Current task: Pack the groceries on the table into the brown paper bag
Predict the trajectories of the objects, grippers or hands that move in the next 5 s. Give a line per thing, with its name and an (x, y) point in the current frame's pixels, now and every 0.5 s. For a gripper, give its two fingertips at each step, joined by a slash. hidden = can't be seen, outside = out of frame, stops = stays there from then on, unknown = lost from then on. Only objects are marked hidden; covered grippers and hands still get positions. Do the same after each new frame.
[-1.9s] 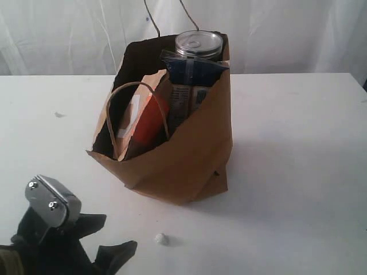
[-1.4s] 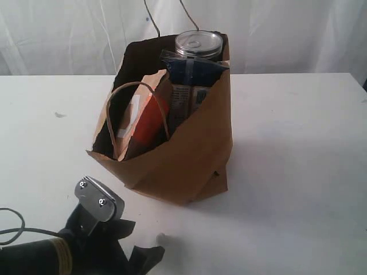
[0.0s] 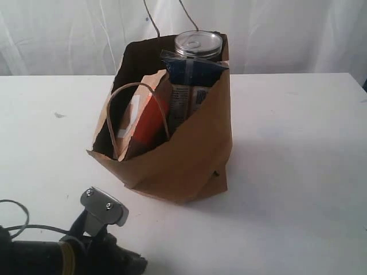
robot's left gripper: (145, 267)/(154, 272) (96, 230)/(105, 234) (66, 75)/(77, 78) (106, 38)/(115, 38) (135, 57)/(144, 56) (119, 48)/(158, 44) outside outside outside (12, 161)/(32, 127) outside

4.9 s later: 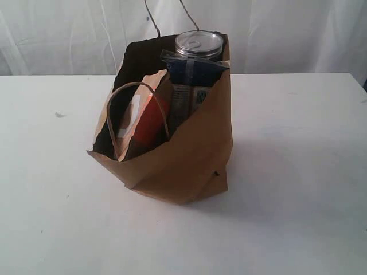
robot's left gripper: outside outside outside outside/(6, 254) outside/(7, 254) outside/(7, 255) outside/(0, 257) outside stops

